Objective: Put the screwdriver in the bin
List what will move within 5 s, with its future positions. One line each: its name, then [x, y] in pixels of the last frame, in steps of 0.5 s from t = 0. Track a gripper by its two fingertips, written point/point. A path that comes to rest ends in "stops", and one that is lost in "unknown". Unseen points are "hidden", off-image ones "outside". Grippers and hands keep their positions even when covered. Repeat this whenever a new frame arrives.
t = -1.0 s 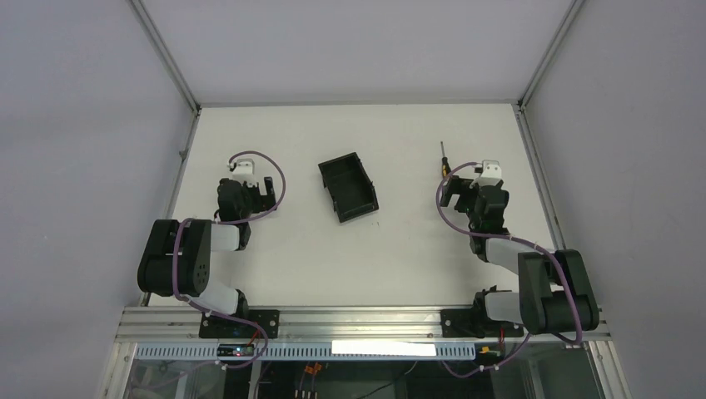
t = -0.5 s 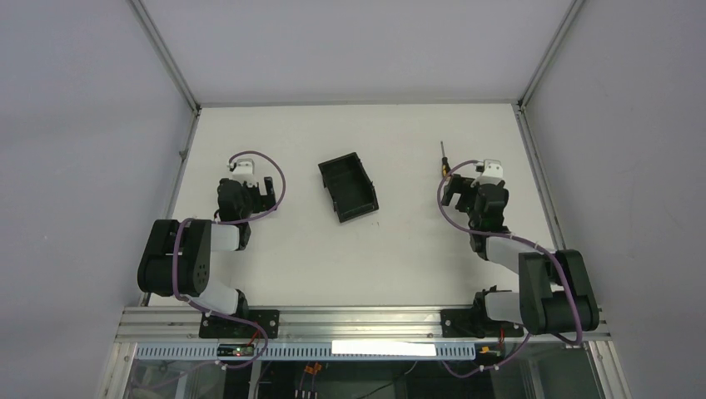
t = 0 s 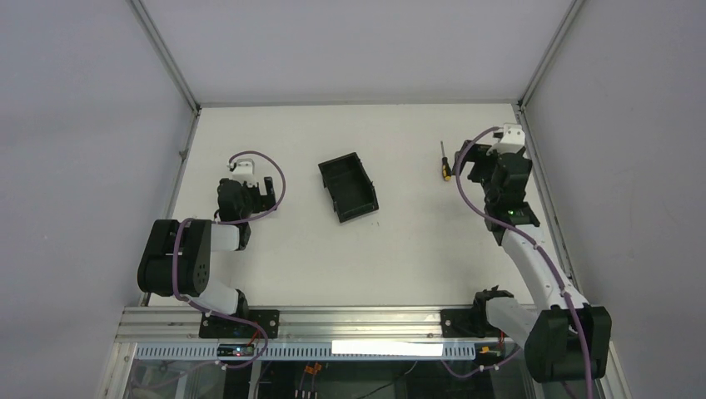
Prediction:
screwdriver with yellow and black handle: [445, 162] [445, 162] [445, 162] [445, 162] [445, 162] [445, 162] [446, 162] [448, 161] [455, 145] [467, 119] hidden
right gripper: [455, 174]/[472, 180] [472, 139]/[497, 146] [477, 133]/[502, 139] [459, 141]/[480, 144] [444, 166]/[462, 167] [442, 173]/[459, 174] [442, 174]/[456, 175] [445, 171]/[452, 171] [452, 158]/[460, 158] [462, 134]/[471, 134] [433, 131]/[441, 130]

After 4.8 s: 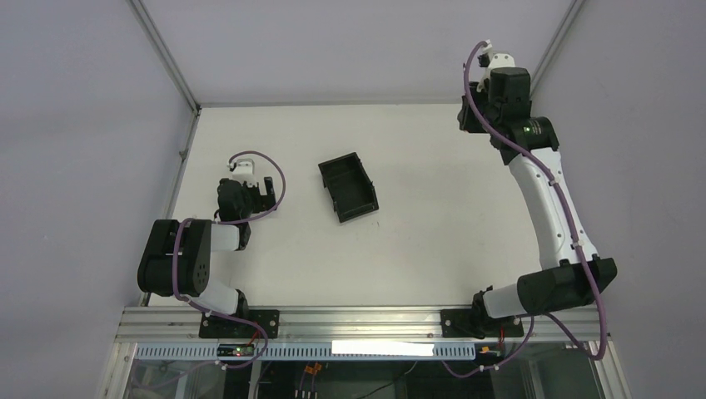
screwdriver with yellow and black handle: hidden [377, 110] [359, 127] hidden [350, 187] stops
right gripper: [461, 128]/[470, 129] [401, 135]/[409, 132] [368, 150]/[375, 145] [356, 173]/[362, 167] [355, 189]/[360, 184] [353, 197]/[362, 188] [351, 187]/[365, 175] [353, 165]/[369, 154] [363, 148]/[382, 138] [416, 129]/[439, 127] [451, 124]/[474, 127]

